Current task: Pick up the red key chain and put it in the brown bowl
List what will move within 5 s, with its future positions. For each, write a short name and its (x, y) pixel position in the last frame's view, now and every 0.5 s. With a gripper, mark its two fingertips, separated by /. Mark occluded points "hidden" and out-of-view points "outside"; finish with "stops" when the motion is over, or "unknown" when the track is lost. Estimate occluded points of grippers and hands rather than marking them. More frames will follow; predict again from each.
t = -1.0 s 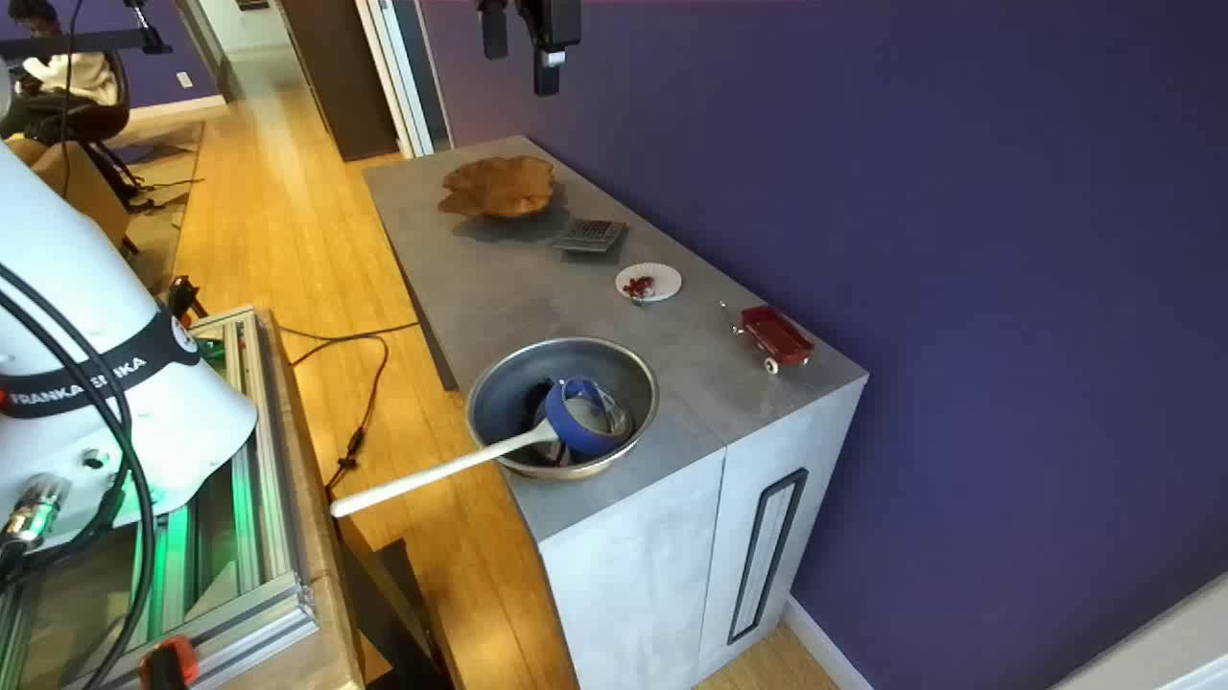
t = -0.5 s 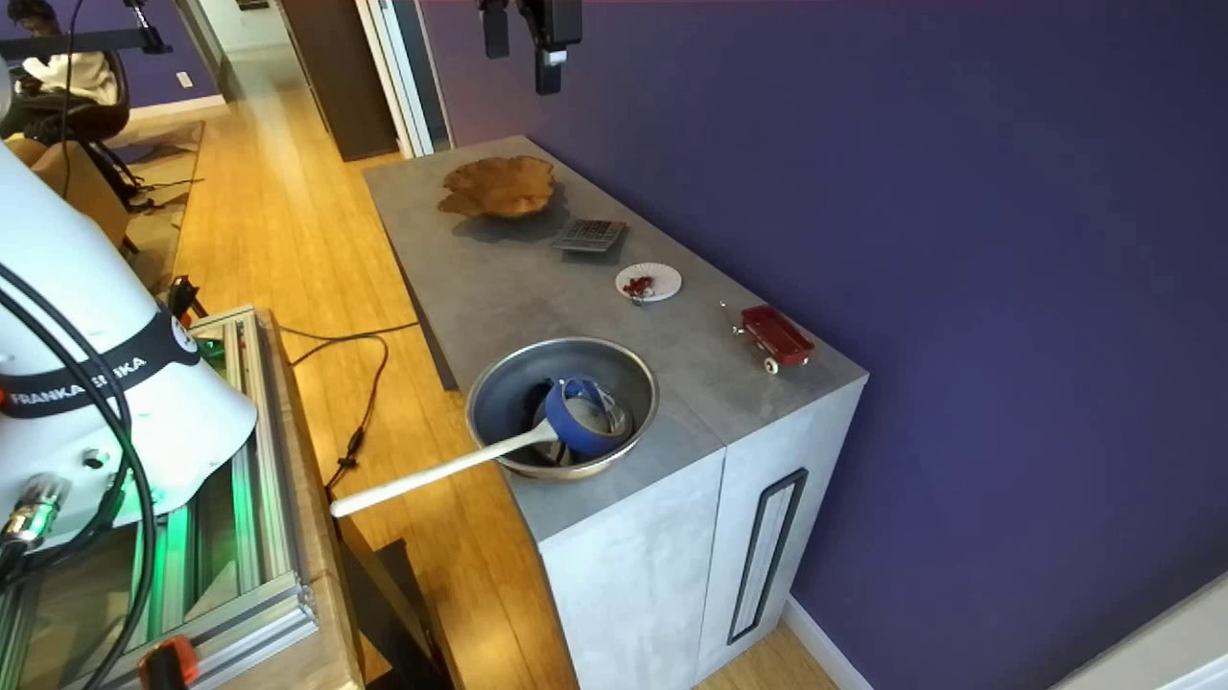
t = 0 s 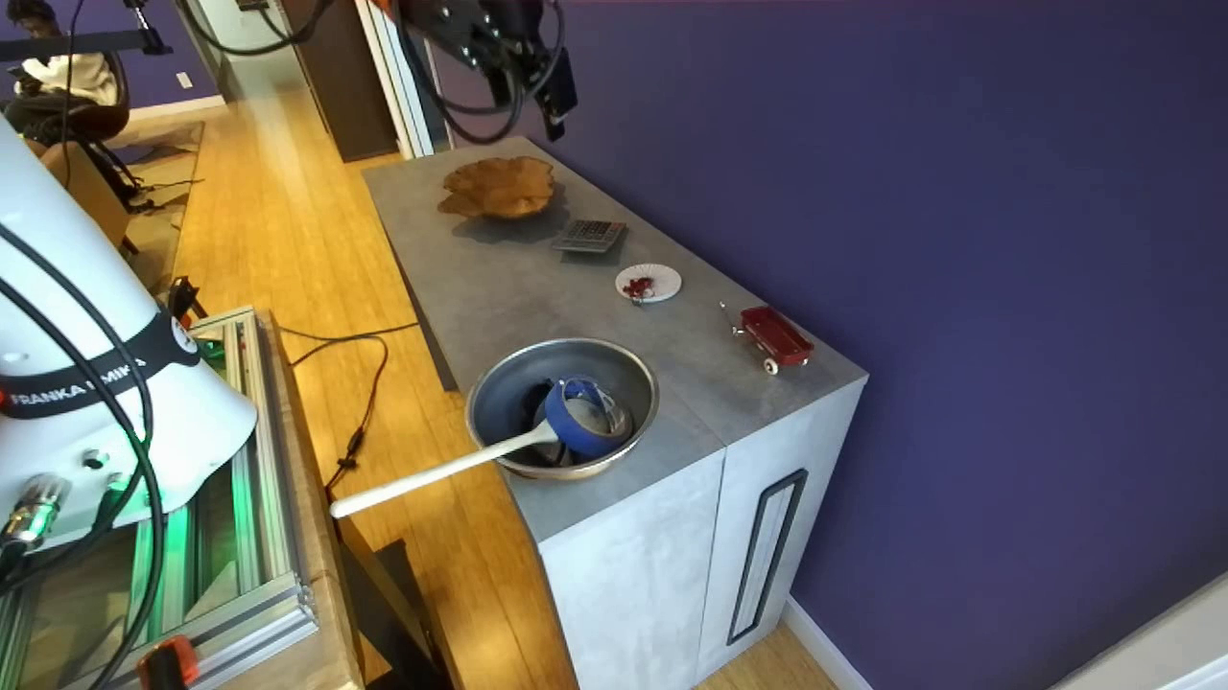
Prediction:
red key chain: (639, 288) (639, 288) (639, 288) (639, 288) (639, 288) (639, 288) (639, 288) (640, 288) (650, 295) (679, 253) (581, 167)
gripper: (556, 138)/(508, 107) (554, 240)/(499, 230) (611, 253)/(556, 257) (624, 236)/(568, 245) (660, 278)/(601, 288) (668, 273)/(609, 280) (667, 289)/(611, 295) (660, 299)/(628, 303) (664, 306)/(650, 308) (699, 253)/(683, 255) (591, 164)/(576, 166)

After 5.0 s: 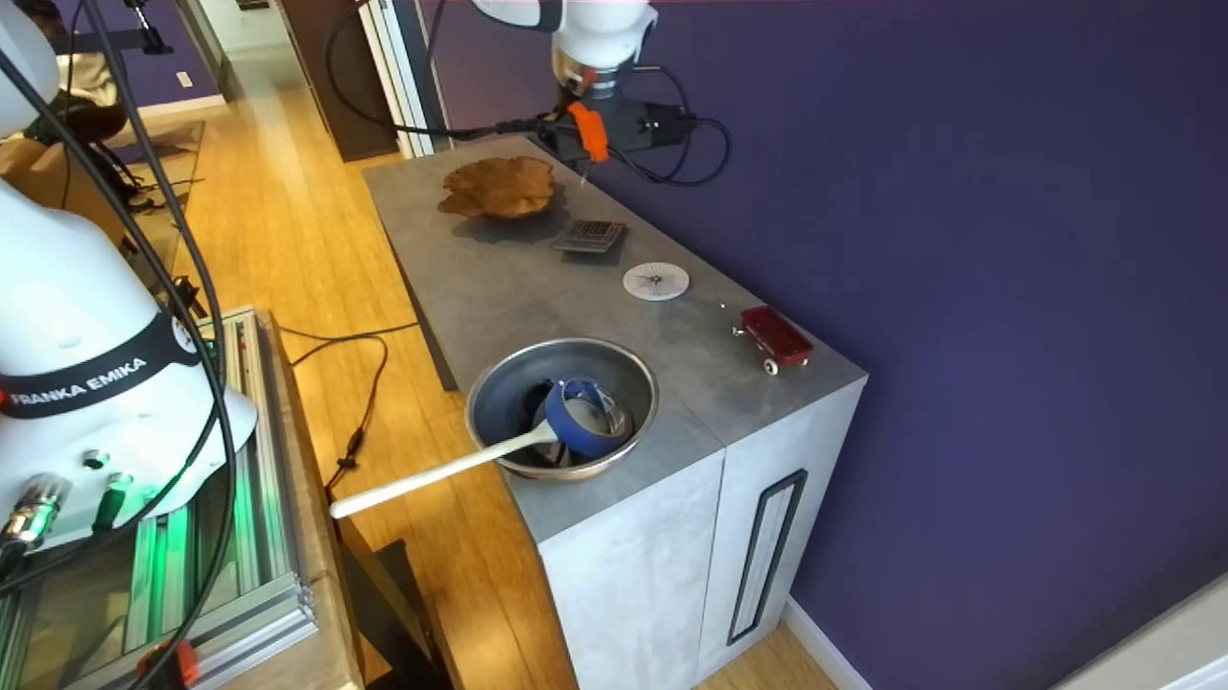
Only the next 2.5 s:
red key chain: (581, 167) (467, 130) (424, 125) (431, 155) (456, 188) (478, 186)
gripper: (591, 164)/(576, 166) (468, 121)/(455, 126) (429, 116)/(418, 123) (430, 153)/(419, 158) (465, 171)/(455, 175) (476, 148)/(453, 156)

